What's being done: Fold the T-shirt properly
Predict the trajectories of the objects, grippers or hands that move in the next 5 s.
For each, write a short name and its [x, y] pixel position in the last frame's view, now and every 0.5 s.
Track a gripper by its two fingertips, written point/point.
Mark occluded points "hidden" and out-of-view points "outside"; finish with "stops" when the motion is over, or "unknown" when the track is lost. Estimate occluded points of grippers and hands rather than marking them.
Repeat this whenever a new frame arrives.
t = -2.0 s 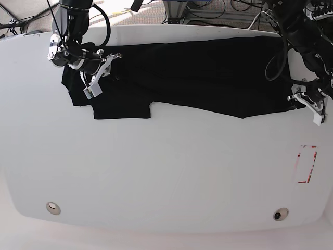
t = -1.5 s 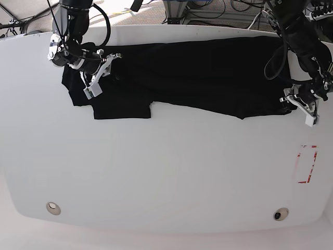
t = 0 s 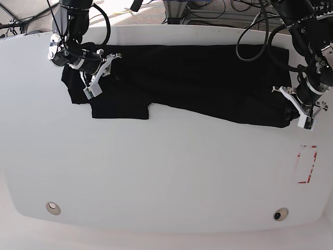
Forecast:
robot's left gripper: [284, 122]/[283, 122] [291, 104]/[288, 103] [311, 108]/[302, 106] [308, 116]/[296, 117] [298, 120]/[287, 122] [294, 120]/[283, 122] [285, 126]/[275, 129] [273, 130]/[271, 130] [280, 140]/[279, 140] [277, 129]/[276, 129] [283, 115]/[282, 114]

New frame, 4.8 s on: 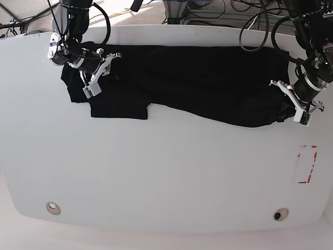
black T-shirt: [180, 81] [181, 80] [183, 85] [182, 86] [173, 82] [174, 78] stops
robot's left gripper: [279, 119]/[278, 119] [294, 117]/[293, 117] [301, 122]/[300, 122] [302, 118]/[301, 117] [289, 100]/[286, 98] [298, 79]/[296, 77] [306, 84]/[294, 78] [311, 87]/[299, 84] [302, 83]/[290, 82] [297, 94]/[286, 94] [292, 93]/[290, 93]
robot's right gripper: [123, 76]/[121, 76] [123, 76]/[121, 77] [121, 82]/[119, 82] [118, 85]/[116, 85] stops

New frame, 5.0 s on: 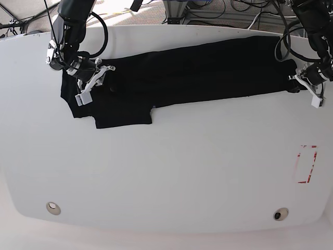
black T-shirt: [175, 78] [179, 80] [175, 80] [170, 80] [169, 80] [166, 79] [159, 76] [161, 78] [168, 82] [174, 82] [180, 83]
robot's left gripper: [292, 93]/[290, 93] [299, 107]/[298, 107] [289, 105]/[288, 105] [295, 75]/[294, 74] [300, 67]/[299, 67] [302, 73]/[288, 68] [257, 93]/[243, 84] [238, 81]/[228, 75] [258, 91]/[248, 86] [263, 91]/[253, 86] [263, 91]/[253, 86]
robot's right gripper: [118, 87]/[116, 87] [118, 87]/[116, 87] [118, 87]/[116, 87] [118, 88]/[116, 88] [118, 88]/[116, 88] [117, 88]/[115, 88] [104, 85]/[94, 88] [75, 83]/[66, 83] [80, 97]/[70, 98] [111, 124]/[103, 125] [125, 124]/[117, 125]

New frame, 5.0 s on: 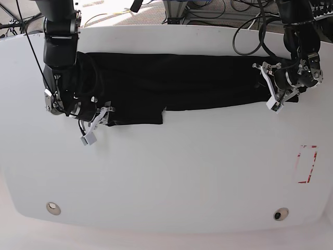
robot's right gripper: [125, 124]/[117, 125] [123, 126]/[119, 126] [123, 133]/[123, 133] [112, 131]/[100, 132] [115, 128]/[103, 129] [125, 126]/[119, 126] [121, 125]/[121, 125] [108, 100]/[107, 101] [105, 81]/[105, 82] [92, 79]/[76, 86] [126, 78]/[123, 79]

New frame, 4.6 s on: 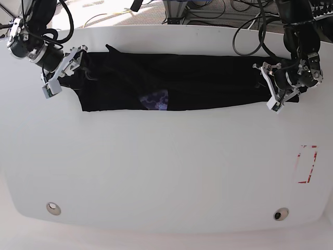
black T-shirt: [183, 81] [182, 82] [181, 84] [181, 85] [180, 85] [177, 86] [171, 87] [164, 89] [146, 92] [142, 96] [139, 98]
robot's left gripper: [263, 91]/[253, 86] [264, 95]/[254, 90] [283, 114]/[268, 108] [305, 90]/[291, 92] [301, 93]/[288, 96] [286, 94]/[275, 94] [279, 90]/[276, 90] [253, 93]/[250, 91] [205, 103]/[202, 100] [189, 119]/[185, 116] [173, 134]/[169, 132]
robot's right gripper: [96, 80]/[81, 88] [129, 74]/[126, 76] [130, 81]/[127, 82] [130, 81]/[127, 82] [130, 82]/[127, 84] [129, 83]/[126, 84] [129, 84]/[126, 86] [124, 86]/[121, 87] stops

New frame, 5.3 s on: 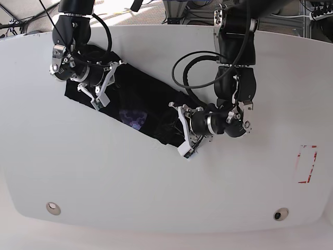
black T-shirt: [137, 97] [137, 98] [137, 98] [137, 98] [137, 98] [137, 98] [155, 98] [159, 98] [159, 98] [169, 101] [172, 101]
robot's left gripper: [167, 131]/[164, 129] [152, 135]/[142, 123] [151, 151]/[140, 138] [202, 134]/[190, 122] [197, 126]/[184, 115] [212, 122]/[199, 113] [234, 138]/[219, 127] [220, 139]/[205, 130] [216, 129]/[202, 122] [229, 128]/[215, 123] [230, 121]/[216, 116]
robot's right gripper: [123, 87]/[121, 88] [125, 88]/[122, 89] [126, 98]/[123, 99] [121, 113]/[112, 117] [98, 97]/[88, 99] [61, 78]/[52, 73] [70, 77]/[62, 70] [77, 79]/[69, 72] [83, 82]/[74, 76] [110, 88]/[99, 83] [124, 99]/[111, 95]

